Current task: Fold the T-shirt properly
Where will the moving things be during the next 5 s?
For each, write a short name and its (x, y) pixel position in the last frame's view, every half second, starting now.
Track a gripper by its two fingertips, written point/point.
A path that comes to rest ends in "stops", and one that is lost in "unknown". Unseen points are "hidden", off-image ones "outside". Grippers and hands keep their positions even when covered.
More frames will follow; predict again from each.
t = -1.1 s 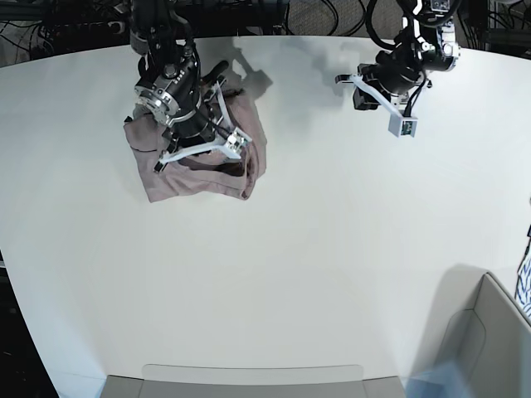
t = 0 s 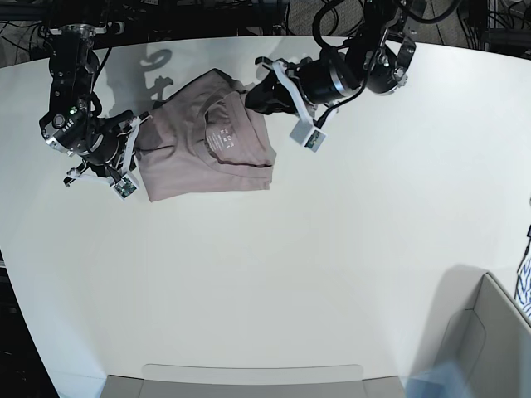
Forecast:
mauve T-shirt: (207, 142) (224, 156) (240, 170) (253, 181) (264, 185) (320, 204) (376, 215) stops
robot's left gripper: (253, 99)/(248, 95) (228, 88)/(227, 87) (248, 118)/(247, 118) (291, 169)/(290, 169) (233, 163)/(233, 163) (333, 188)/(333, 188) (373, 208)/(372, 208) (421, 179)/(421, 179) (453, 63)/(452, 63) outside outside
robot's right gripper: (130, 169)/(129, 170) (123, 181)/(122, 182) (155, 136)/(154, 137) (126, 159)/(125, 160) (92, 119)/(90, 119) (95, 118)/(94, 119) (108, 122)/(107, 123) (125, 96)/(124, 97) (102, 13)/(101, 14) outside outside

